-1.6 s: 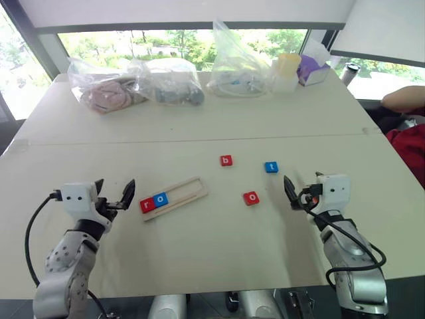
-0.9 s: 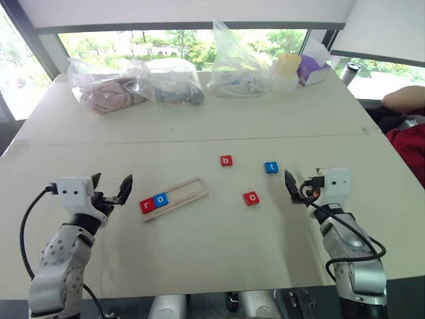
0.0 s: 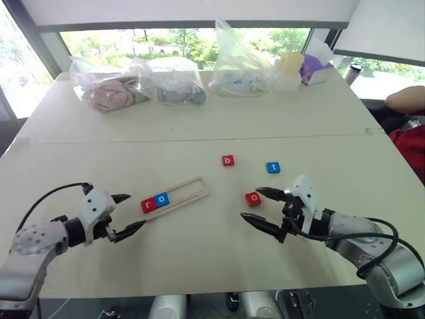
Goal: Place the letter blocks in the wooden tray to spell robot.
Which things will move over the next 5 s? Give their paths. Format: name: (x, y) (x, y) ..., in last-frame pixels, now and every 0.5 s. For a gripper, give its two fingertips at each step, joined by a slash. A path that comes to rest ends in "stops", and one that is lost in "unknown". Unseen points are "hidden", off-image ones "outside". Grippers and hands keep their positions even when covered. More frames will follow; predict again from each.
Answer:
wooden tray: (174, 199) (175, 198) (180, 197) (196, 199) stops
red letter r block: (147, 205) (149, 204) (153, 202) (169, 198) stops
blue letter o block: (161, 199) (162, 199) (166, 198) (183, 197) stops
red letter b block: (226, 161) (226, 161) (226, 161) (226, 161) (226, 161) (226, 161) (226, 161) (234, 160) (275, 165) (289, 194) (292, 195)
left gripper: (131, 195)/(147, 221) (140, 194)/(153, 218) (151, 192)/(160, 215) (169, 188)/(173, 213) (152, 172)/(162, 194) (135, 156)/(151, 176) (133, 151)/(158, 161) (139, 153)/(166, 162) (158, 155)/(183, 167) (158, 157)/(183, 170) (158, 168)/(179, 186)
right gripper: (240, 213)/(255, 189) (242, 210)/(259, 187) (244, 206)/(262, 184) (244, 204)/(264, 183) (229, 190)/(249, 172) (214, 176)/(234, 161) (215, 165)/(222, 156) (228, 165)/(234, 155) (269, 170)/(279, 163) (279, 192)/(293, 184) (264, 183)/(289, 167)

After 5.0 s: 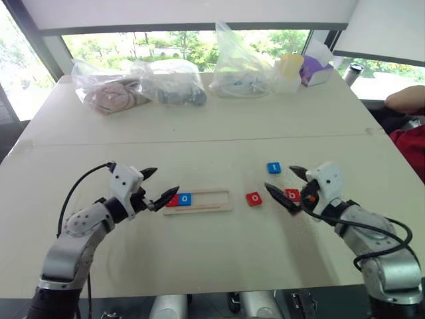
red letter b block: (292, 195) (292, 195) (292, 195) (244, 195) (198, 196) stops
left gripper: (158, 168)/(179, 186) (157, 171)/(178, 190) (156, 173)/(177, 193) (146, 180)/(165, 201) (138, 187)/(156, 208) (140, 185)/(159, 206) (140, 185)/(159, 206) (138, 185)/(157, 204) (143, 182)/(163, 201) (158, 179)/(175, 201) (158, 177)/(175, 197)
right gripper: (264, 183)/(289, 167) (276, 194)/(290, 175) (288, 204)/(290, 184) (242, 202)/(245, 188) (197, 204)/(200, 189) (195, 207)/(197, 189) (193, 212)/(193, 183) (191, 221)/(193, 192) (200, 189)/(209, 165) (234, 193)/(253, 184) (241, 200)/(254, 190)

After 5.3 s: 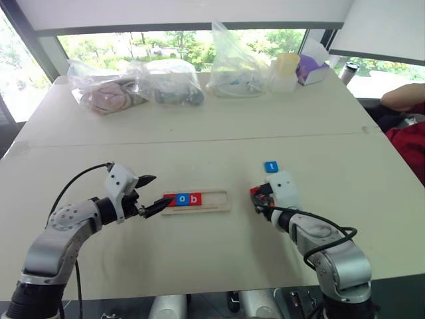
red letter o block: (257, 193) (266, 189) (268, 189) (268, 189) (252, 191) (227, 196) (209, 198) stops
right gripper: (252, 197)/(260, 187) (256, 182)/(276, 175) (262, 196)/(278, 178) (266, 201)/(272, 176) (252, 201)/(253, 181) (228, 204)/(229, 187) (211, 206)/(213, 191) (208, 208)/(208, 184) (205, 215)/(205, 186) (208, 205)/(209, 177) (240, 172)/(252, 159)

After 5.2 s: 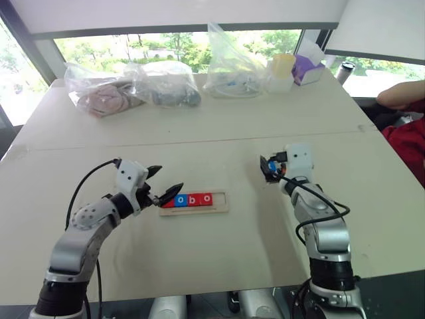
blue letter t block: (271, 167) (267, 166) (267, 166) (272, 171) (256, 187) (253, 187) (253, 187) (251, 186) (235, 192) (219, 197) (216, 198)
left gripper: (162, 166)/(184, 183) (165, 166)/(186, 182) (163, 169)/(184, 186) (163, 169)/(183, 186) (162, 169)/(182, 186) (161, 169)/(180, 187) (161, 170)/(178, 192) (161, 171)/(177, 193) (162, 176)/(178, 200) (163, 182)/(179, 207) (162, 180)/(178, 205)
right gripper: (260, 156)/(279, 154) (255, 164)/(269, 156) (260, 168)/(269, 159) (264, 173)/(274, 164) (250, 181)/(264, 167) (256, 170)/(277, 155) (248, 200)/(258, 178) (246, 192)/(253, 180) (232, 198)/(236, 185) (218, 205)/(219, 189) (214, 206)/(214, 187)

